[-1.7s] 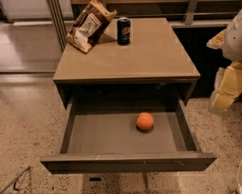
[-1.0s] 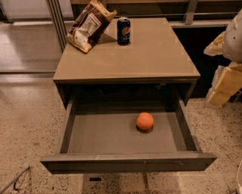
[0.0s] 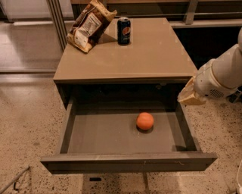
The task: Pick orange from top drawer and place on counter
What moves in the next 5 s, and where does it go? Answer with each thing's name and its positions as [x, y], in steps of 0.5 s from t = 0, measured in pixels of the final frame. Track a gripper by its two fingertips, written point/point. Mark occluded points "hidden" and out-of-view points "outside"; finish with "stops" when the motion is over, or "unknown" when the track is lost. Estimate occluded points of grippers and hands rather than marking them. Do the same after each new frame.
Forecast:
robot gripper: [178, 97]/[179, 101] [166, 105]/[166, 109] [161, 110]/[161, 113] [159, 114]/[159, 117] [155, 119]/[154, 124] [153, 117]/[149, 132] [153, 112]/[146, 137] [152, 108]/[144, 138] [148, 107]/[139, 136] [146, 109]/[139, 133] [144, 112]/[138, 130]

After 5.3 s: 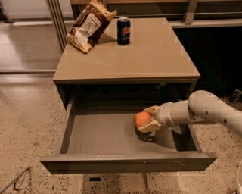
orange: [143, 120] [142, 108] [143, 90] [142, 72] [142, 70] [143, 62] [144, 53] [145, 49] [146, 51] [146, 54] [146, 56]
robot gripper: [143, 111]/[138, 129] [142, 98]/[138, 117] [143, 79]/[139, 101] [143, 60]/[138, 84] [143, 58]/[137, 82] [144, 50]/[139, 73] [145, 42]/[140, 63] [146, 39]/[140, 59] [147, 41]/[140, 60] [148, 45]/[141, 63] [148, 47]/[141, 64]

